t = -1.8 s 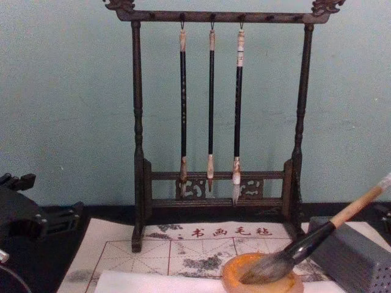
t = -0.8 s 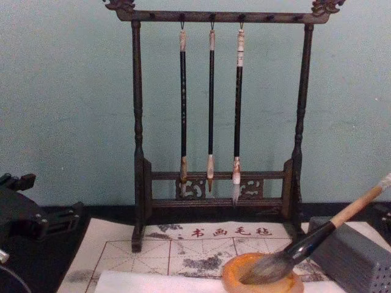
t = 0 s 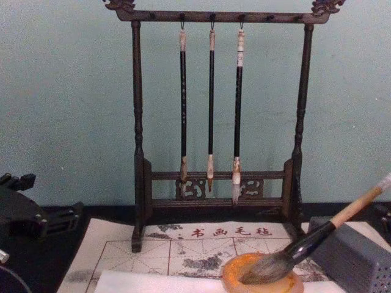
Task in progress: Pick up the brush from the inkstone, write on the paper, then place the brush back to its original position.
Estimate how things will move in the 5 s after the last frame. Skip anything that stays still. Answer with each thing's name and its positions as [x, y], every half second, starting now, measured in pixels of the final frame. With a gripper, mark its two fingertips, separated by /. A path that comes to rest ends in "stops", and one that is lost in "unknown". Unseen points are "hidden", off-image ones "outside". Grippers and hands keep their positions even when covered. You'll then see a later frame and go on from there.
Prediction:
right gripper: [377, 208]/[390, 227] [379, 208]/[390, 228] [380, 203]/[390, 223] [381, 198]/[390, 218] [375, 193]/[390, 212] [365, 187]/[390, 204] [357, 182]/[390, 199] [348, 180]/[385, 196] [340, 179]/[377, 194] [334, 178]/[371, 192] [334, 179]/[369, 191]

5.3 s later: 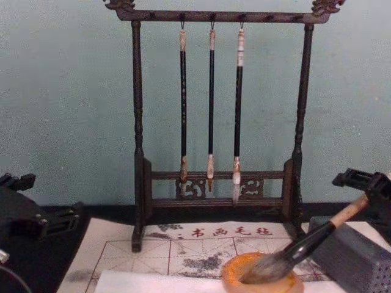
large calligraphy brush with wooden handle: [313, 238] [313, 238] [314, 238] [314, 225] [316, 204] [324, 191] [332, 195] [345, 209] [355, 221] [358, 225] [364, 230]
right gripper: [335, 181]/[368, 192] [342, 190]/[358, 194] [344, 192]/[353, 196] [342, 174]/[351, 179] [339, 145]/[347, 150] [339, 121]/[340, 125] [346, 121]/[337, 126] [351, 134]/[342, 142] [355, 146]/[346, 155] [357, 147]/[348, 157] [362, 151]/[354, 163]

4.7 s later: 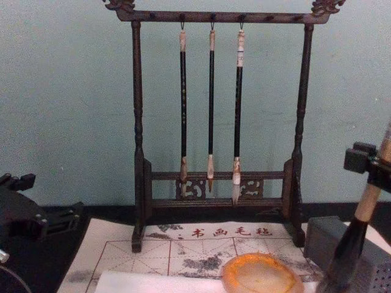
large calligraphy brush with wooden handle: [360, 227] [367, 233] [367, 236] [365, 247] [368, 256] [375, 259] [377, 240] [367, 209] [347, 203] [331, 199] [323, 203]
right gripper: [358, 150]/[349, 161] [365, 153]/[357, 165] [364, 156]/[356, 168] [360, 167]/[353, 181] [362, 175]/[355, 190] [369, 175]/[362, 190] [376, 152]/[368, 166] [374, 125]/[364, 134] [362, 124]/[355, 130] [352, 129]/[352, 134] [345, 145]/[353, 151]

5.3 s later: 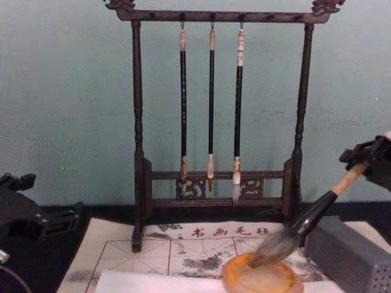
large calligraphy brush with wooden handle: [318, 209] [317, 214] [316, 219] [315, 224] [313, 228] [312, 231] [311, 231] stops
right gripper: [342, 157]/[350, 164] [342, 163]/[349, 169] [341, 168]/[348, 175] [340, 174]/[348, 180] [338, 178]/[346, 184] [337, 180]/[345, 187] [336, 180]/[345, 187] [334, 177]/[350, 185] [327, 169]/[363, 179] [327, 167]/[366, 177] [341, 174]/[380, 186]

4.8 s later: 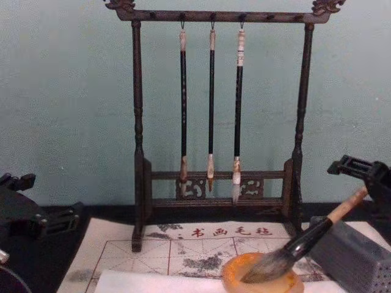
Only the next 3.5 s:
right gripper: [330, 168]/[370, 179] [357, 181]/[390, 195] [369, 193]/[389, 213] [348, 212]/[381, 241] [345, 214]/[384, 243] stops

